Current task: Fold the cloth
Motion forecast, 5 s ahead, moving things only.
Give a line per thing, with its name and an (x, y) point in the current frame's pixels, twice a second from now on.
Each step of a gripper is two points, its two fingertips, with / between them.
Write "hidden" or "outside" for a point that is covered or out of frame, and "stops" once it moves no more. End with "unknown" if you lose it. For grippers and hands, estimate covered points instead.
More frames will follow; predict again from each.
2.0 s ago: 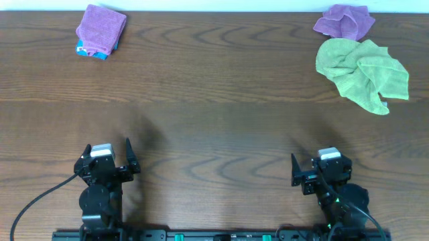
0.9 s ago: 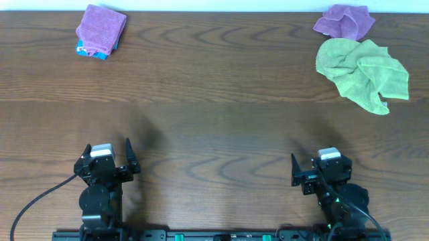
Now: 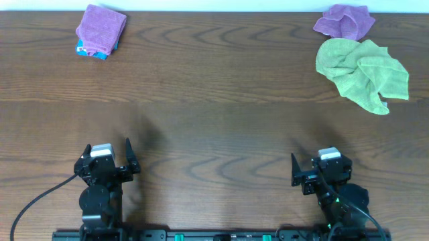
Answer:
light green cloth: (369, 78) (369, 78) (369, 78) (369, 78) (369, 78) (369, 78) (369, 77) (365, 72) (328, 55) (238, 80) (243, 104)
robot's right gripper: (293, 155)/(328, 147) (293, 155)/(328, 147) (293, 155)/(328, 147) (306, 134)/(343, 133) (337, 106)/(372, 118) (367, 87)/(400, 101) (372, 89)/(383, 93) (371, 77)/(371, 77) (307, 22)/(307, 22) (282, 59)/(298, 54) (269, 77)/(296, 72)

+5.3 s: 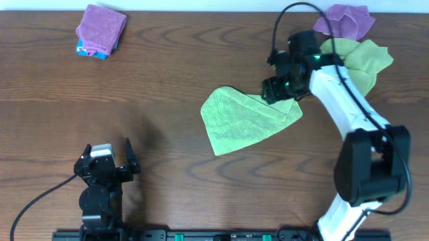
light green cloth: (246, 118) (246, 118) (246, 118) (246, 118) (252, 113) (262, 105) stops
robot's right gripper: (261, 98)/(279, 93) (265, 113)/(278, 106) (268, 115)/(279, 109) (273, 114)/(273, 114) (270, 77)/(270, 77) (293, 73)/(320, 74) (269, 82)/(297, 78) (264, 92)/(296, 86) (265, 127)/(298, 122) (267, 117)/(296, 117) (285, 109)/(310, 115)

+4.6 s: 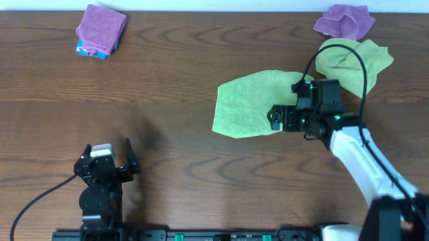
robot's right gripper: (269, 115)/(297, 117) (291, 108)/(316, 115) (289, 106)/(310, 113) (280, 111)/(292, 118) (287, 82)/(299, 86) (293, 107)/(305, 113) (289, 103)/(304, 106) (295, 101)/(313, 105) (302, 89)/(319, 94) (304, 86)/(308, 87) (306, 74)/(306, 74)

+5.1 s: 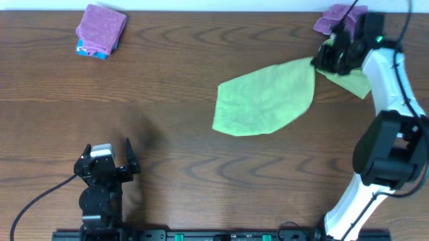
light green cloth: (267, 97) (283, 79) (227, 107) (227, 107) (227, 107) (227, 108) (223, 110) (222, 113) (225, 119) (227, 123) (227, 123)
robot's right gripper: (313, 60)/(313, 60) (278, 40)/(278, 40) (203, 82)/(226, 65) (244, 80)/(263, 69) (236, 94)/(250, 85) (241, 91)/(241, 91) (233, 103)/(233, 103) (233, 116)/(233, 116) (212, 124)/(231, 105) (222, 101)/(237, 88) (237, 102)/(248, 95)

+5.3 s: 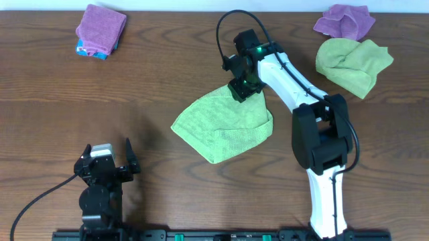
light green cloth: (227, 123) (228, 121) (228, 120) (222, 120) (214, 120) (214, 117) stops
robot's right gripper: (235, 98)/(247, 90) (241, 95)/(242, 93) (239, 83)/(239, 83) (224, 68)/(224, 68) (183, 105)/(190, 97) (188, 108)/(207, 88) (203, 106)/(227, 86) (213, 108)/(239, 86) (232, 119)/(262, 97) (264, 119)/(300, 105) (255, 110)/(285, 100)

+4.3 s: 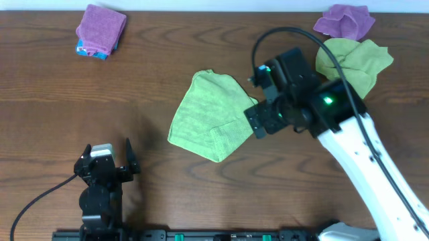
light green cloth: (213, 116) (213, 116) (213, 116) (213, 116) (226, 115) (260, 112) stops
robot's right gripper: (251, 120)/(285, 103) (265, 117)/(299, 106) (248, 103)/(270, 95) (250, 113)/(259, 110) (274, 119)/(274, 119) (294, 93)/(322, 89) (268, 106)/(281, 103) (270, 134)/(281, 130) (271, 141)/(286, 135) (273, 141)/(281, 138) (278, 142)/(278, 142)

